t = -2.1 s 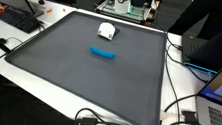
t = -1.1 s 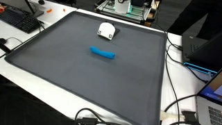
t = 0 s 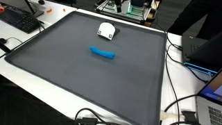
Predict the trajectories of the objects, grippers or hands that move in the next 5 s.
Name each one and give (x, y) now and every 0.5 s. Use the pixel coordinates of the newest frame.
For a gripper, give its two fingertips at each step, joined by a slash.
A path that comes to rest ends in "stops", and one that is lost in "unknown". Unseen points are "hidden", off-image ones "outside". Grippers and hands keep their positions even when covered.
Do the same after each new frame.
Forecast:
white dough scraper: (106, 31) (106, 31) (106, 31) (106, 31) (106, 31) (106, 30) (105, 29) (106, 29) (110, 32) (113, 34) (113, 39)
gripper: (119, 7)/(119, 13) (116, 15)/(114, 21) (114, 21)/(110, 27) (112, 24)/(108, 30) (110, 27)/(107, 30) (107, 29)/(107, 29) (106, 28)/(106, 29) (108, 23)/(107, 24) (116, 19)/(117, 20) (117, 28)/(118, 29) (113, 35)/(115, 36)

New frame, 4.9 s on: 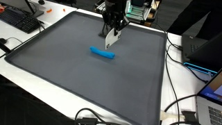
white dough scraper: (113, 38) (112, 45) (111, 45) (111, 47) (110, 49) (109, 51) (108, 53) (108, 54) (107, 56) (107, 55) (108, 53)
gripper: (113, 34)/(115, 35) (113, 40)/(114, 41) (112, 40)/(113, 41) (112, 42)/(114, 43) (110, 44)/(112, 45) (110, 46)/(111, 47) (109, 48)/(111, 48) (109, 49)/(110, 50) stops

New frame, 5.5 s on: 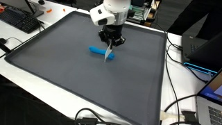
white dough scraper: (109, 52) (106, 50) (104, 48) (103, 48) (102, 49) (102, 50) (102, 51) (102, 51) (102, 49) (103, 47) (100, 45)
gripper: (109, 48)/(111, 48) (109, 46)/(110, 47) (106, 43)/(107, 44) (103, 44)/(104, 44) (103, 45)/(104, 45) (103, 46)/(104, 46) (102, 46)/(104, 47) (102, 46)/(104, 47) (103, 45)/(104, 46) (104, 44)/(105, 44) (101, 40)/(102, 41)

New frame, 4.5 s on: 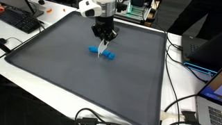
white dough scraper: (103, 47) (100, 45) (97, 45) (97, 46) (96, 48) (97, 49) (97, 49) (97, 48) (96, 44) (95, 41) (94, 41)
gripper: (104, 43)/(105, 44) (100, 40)/(102, 41) (97, 40)/(98, 41) (96, 42)/(98, 43) (97, 44)/(98, 44) (97, 45)/(98, 45) (97, 45)/(98, 46) (98, 43)/(99, 44) (98, 42)/(99, 42) (96, 37)/(97, 38) (95, 36)/(96, 36)

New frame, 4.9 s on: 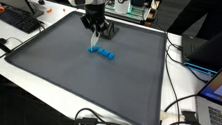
white dough scraper: (95, 40) (94, 43) (93, 45) (92, 47) (92, 48) (91, 47) (91, 46) (90, 44) (89, 37) (91, 26) (98, 20)
gripper: (95, 35)/(96, 36) (94, 38)/(95, 38) (92, 41)/(93, 41) (91, 43)/(93, 43) (90, 43)/(91, 43) (90, 44)/(91, 44) (89, 43)/(91, 43) (90, 40)/(91, 40) (88, 33)/(89, 34) (91, 22)/(93, 22) (99, 16)/(100, 17)

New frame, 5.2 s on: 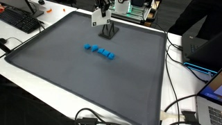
white dough scraper: (101, 18) (104, 22) (106, 25) (106, 27) (105, 28) stops
gripper: (102, 16)/(103, 16) (108, 19)/(109, 20) (108, 24)/(108, 24) (107, 25)/(107, 26) (107, 27)/(106, 27) (106, 29)/(105, 29) (106, 29)/(105, 30) (107, 27)/(103, 30) (107, 20)/(101, 26) (105, 6)/(103, 13) outside/(111, 2)

